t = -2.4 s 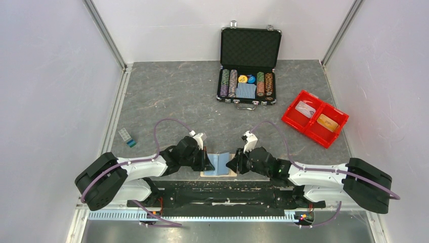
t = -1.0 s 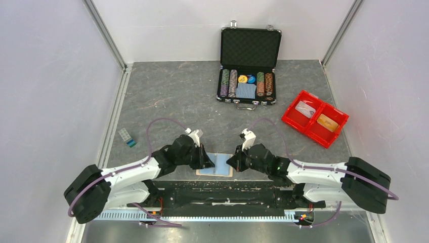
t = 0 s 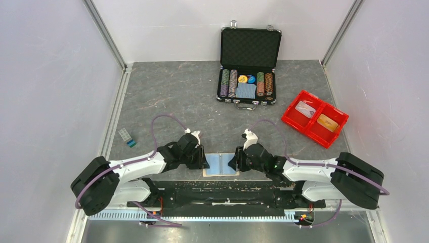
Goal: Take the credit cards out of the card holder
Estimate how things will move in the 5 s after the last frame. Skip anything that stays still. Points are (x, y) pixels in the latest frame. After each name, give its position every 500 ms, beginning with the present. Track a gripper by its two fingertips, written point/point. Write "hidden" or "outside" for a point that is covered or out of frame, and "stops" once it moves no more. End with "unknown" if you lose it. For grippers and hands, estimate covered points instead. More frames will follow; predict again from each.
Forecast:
robot's right gripper: (229, 163)/(233, 162) (234, 161)/(238, 160) (235, 161)/(239, 161) (233, 161)/(236, 160) (224, 163)/(226, 162) (220, 167)/(224, 165) (221, 165)/(228, 161) (230, 159)/(237, 157) (232, 161)/(240, 159) (231, 161)/(237, 160) (227, 161)/(233, 159)

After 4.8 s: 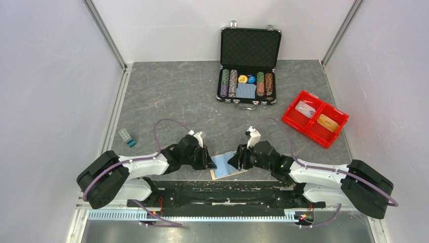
robot's left gripper: (214, 167)/(216, 167) (212, 167)/(216, 166) (207, 161)/(212, 161) (207, 162)/(212, 162) (214, 164)/(217, 163) (216, 167)/(218, 166) stops
robot's right gripper: (228, 162)/(234, 160) (224, 165)/(229, 163) (222, 167)/(229, 164) (219, 166)/(225, 162) (231, 160)/(240, 157) (231, 162)/(240, 160) (231, 162)/(239, 160) (231, 162)/(236, 160) (227, 162)/(231, 160) (226, 162)/(228, 161) (227, 162)/(227, 162)

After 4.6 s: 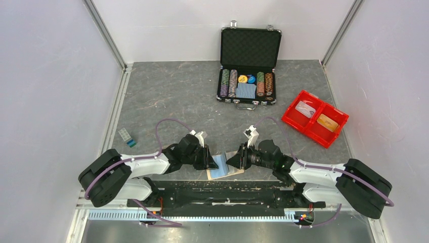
robot's left gripper: (215, 167)/(218, 167) (215, 167)/(217, 167) (214, 167)/(217, 167) (206, 163)/(210, 162) (212, 165)/(213, 165) stops
robot's right gripper: (226, 162)/(228, 161) (228, 163)/(229, 163) (224, 165)/(233, 161) (224, 164)/(236, 160) (224, 159)/(230, 157) (222, 164)/(226, 162) (221, 167)/(225, 165) stops

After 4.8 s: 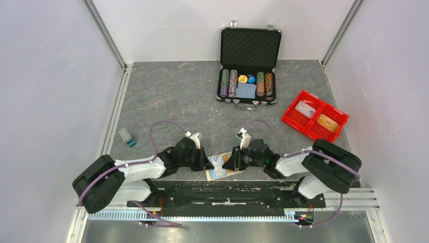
white credit card: (218, 166) (222, 161) (226, 155) (230, 151) (229, 155) (229, 161) (227, 170) (227, 174) (227, 174) (235, 168) (256, 149)
robot's left gripper: (213, 167)/(213, 167) (213, 167)/(213, 167) (212, 167)/(214, 167) (215, 156)/(223, 156) (224, 154)/(227, 153) (225, 162)/(225, 162) (224, 169)/(224, 169) (224, 172)/(224, 172) (224, 171)/(224, 171) (224, 172)/(224, 172) (218, 163)/(226, 166)
robot's right gripper: (222, 167)/(225, 166) (223, 165)/(223, 165) (232, 158)/(232, 158) (234, 153)/(234, 153) (233, 156)/(233, 156) (236, 157)/(238, 153) (234, 156)/(235, 152) (234, 162)/(234, 158) (232, 165)/(232, 163) (232, 165)/(232, 165) (233, 156)/(233, 156)

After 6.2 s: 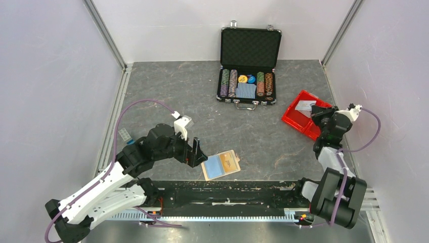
robot's left gripper: (193, 149)/(207, 157) (192, 148)/(206, 157) (191, 148)/(205, 157) (190, 148)/(204, 156) (190, 148)/(204, 156) (189, 147)/(203, 155) (185, 148)/(200, 153) (196, 159)/(209, 159) (201, 160)/(213, 159) (204, 163)/(213, 162) (209, 164)/(214, 163)
robot's right gripper: (314, 106)/(314, 106) (319, 107)/(319, 107) (314, 102)/(314, 102) (313, 99)/(313, 99) (315, 96)/(316, 97) (307, 87)/(310, 89) (266, 119)/(270, 120) (238, 158)/(241, 156) (229, 162)/(234, 160) (229, 160)/(234, 158) (230, 164)/(234, 163)

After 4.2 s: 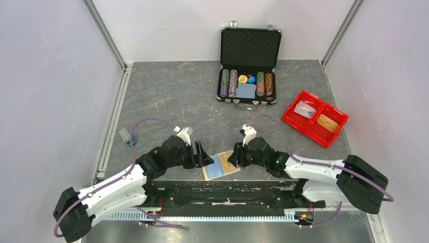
robot's left gripper: (202, 162)/(213, 161) (207, 163)/(213, 163) (211, 163)/(216, 163) (214, 165)/(217, 165) (215, 165)/(218, 165) stops
robot's right gripper: (228, 159)/(234, 157) (230, 163)/(235, 161) (230, 166)/(233, 165) (231, 166)/(232, 166) (230, 165)/(232, 164) (230, 165)/(230, 165) stops

